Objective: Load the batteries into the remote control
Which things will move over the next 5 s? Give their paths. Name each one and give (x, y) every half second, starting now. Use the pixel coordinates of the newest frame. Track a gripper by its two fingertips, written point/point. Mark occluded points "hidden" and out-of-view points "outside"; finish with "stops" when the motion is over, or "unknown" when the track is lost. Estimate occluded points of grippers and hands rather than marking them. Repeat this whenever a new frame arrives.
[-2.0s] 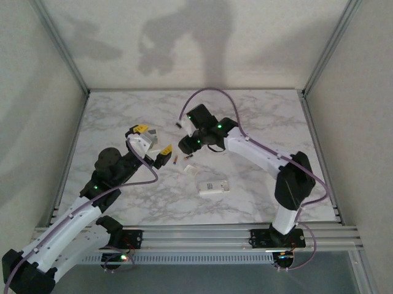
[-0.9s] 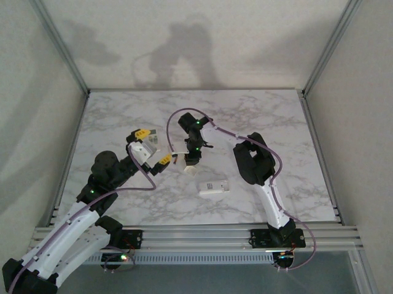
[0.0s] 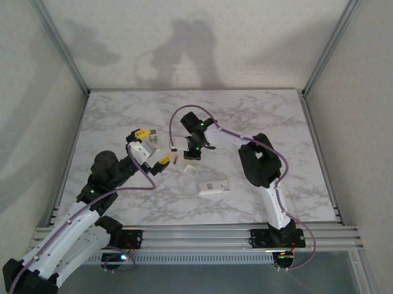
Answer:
robot's left gripper: (150, 132)/(168, 152) (168, 134)/(181, 156) (203, 164)/(206, 187) (206, 170)/(207, 191) (207, 173)/(209, 192) (207, 175)/(209, 192) (209, 177)/(210, 192) stops
robot's right gripper: (187, 156)/(187, 156) (218, 150)/(219, 150) (229, 175)/(230, 175) (226, 178)/(226, 178) (226, 182)/(227, 182) (226, 184)/(229, 184) (227, 180)/(233, 180) (228, 180)/(232, 181) (229, 181)/(231, 182) (229, 183)/(231, 183) (226, 180)/(230, 181)

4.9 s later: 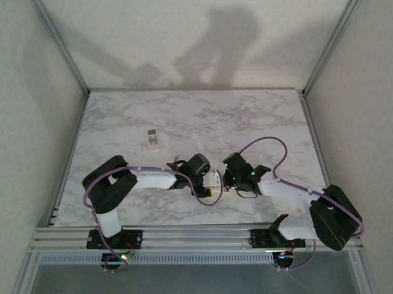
robot's left gripper: (209, 178)/(210, 191) (209, 178)/(210, 191) (208, 175)/(210, 192) (192, 157)/(203, 166) (192, 172)/(203, 170) (198, 181)/(208, 180) (199, 181)/(206, 181) stops

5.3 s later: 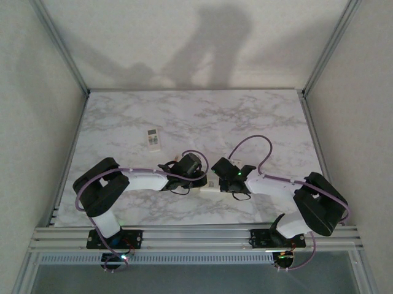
robot's left gripper: (201, 181)/(205, 180) (202, 180)/(206, 180) (203, 180)/(207, 180) (203, 180)/(207, 180) (203, 180)/(207, 180) (203, 180)/(207, 180) (203, 180)/(208, 180) (190, 167)/(200, 166) (168, 146)/(175, 146) (172, 152)/(178, 152) (173, 154)/(179, 154)
robot's right gripper: (227, 185)/(231, 185) (228, 186)/(232, 187) (229, 186)/(236, 187) (231, 181)/(236, 181) (230, 182)/(232, 182) (231, 183)/(232, 183) (231, 182)/(235, 183) (232, 169)/(238, 170) (233, 168)/(239, 169) (235, 168)/(242, 169) (236, 170)/(243, 171)

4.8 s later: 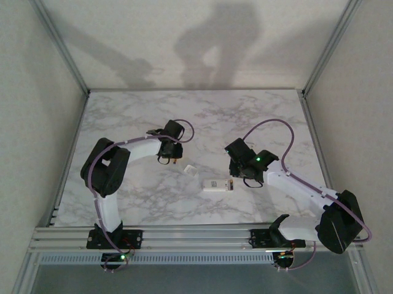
black and copper battery: (176, 159) hidden hidden hidden (207, 145) (207, 146) (208, 146) hidden hidden hidden hidden
robot's left gripper: (173, 153)/(178, 153) (174, 160)/(181, 160) (176, 162)/(177, 162) (197, 141)/(198, 141) (204, 145)/(204, 146) (206, 147)/(206, 148) (207, 147)/(207, 147) (208, 147)/(208, 147) (210, 136)/(211, 154) (186, 130)/(202, 135) (190, 175)/(204, 175)
robot's right gripper: (235, 168)/(243, 170) (235, 170)/(243, 171) (234, 169)/(243, 171) (226, 143)/(234, 147) (214, 145)/(221, 148) (208, 145)/(211, 147) (209, 146)/(211, 147) (209, 146)/(211, 148) (214, 146)/(215, 146) (236, 178)/(236, 178) (233, 183)/(233, 183)

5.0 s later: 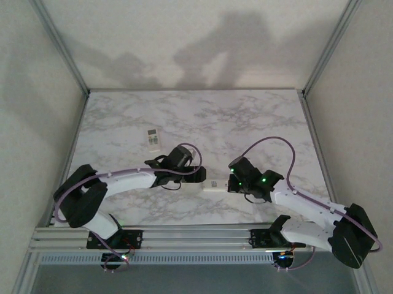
robot's left gripper: (190, 174)/(204, 174) (195, 180)/(207, 179) (197, 183)/(209, 183) (199, 183)/(209, 183) (202, 184)/(211, 184) stops
robot's right gripper: (233, 183)/(234, 183) (231, 184)/(232, 184) (229, 183)/(232, 183) (231, 185)/(236, 186) (230, 189)/(233, 189) (228, 187)/(231, 187) (226, 178)/(229, 178) (227, 180)/(231, 181) (228, 180)/(231, 180) (228, 176)/(230, 176) (229, 182)/(230, 181)

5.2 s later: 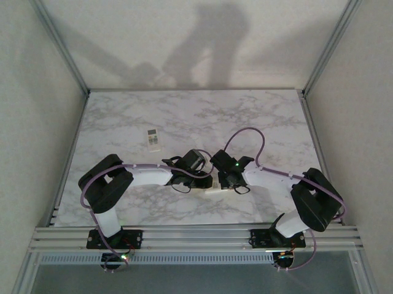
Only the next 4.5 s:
robot's left gripper: (203, 184)/(210, 184) (203, 184)/(210, 184) (203, 184)/(210, 184) (203, 184)/(210, 184) (203, 184)/(210, 184) (203, 184)/(211, 184) (203, 183)/(212, 184) (187, 151)/(200, 150) (183, 161)/(201, 166) (186, 167)/(197, 172)
robot's right gripper: (228, 182)/(230, 181) (228, 182)/(231, 181) (228, 180)/(231, 180) (230, 186)/(233, 186) (230, 186)/(232, 186) (230, 186)/(231, 186) (229, 180)/(233, 180) (231, 166)/(240, 167) stops

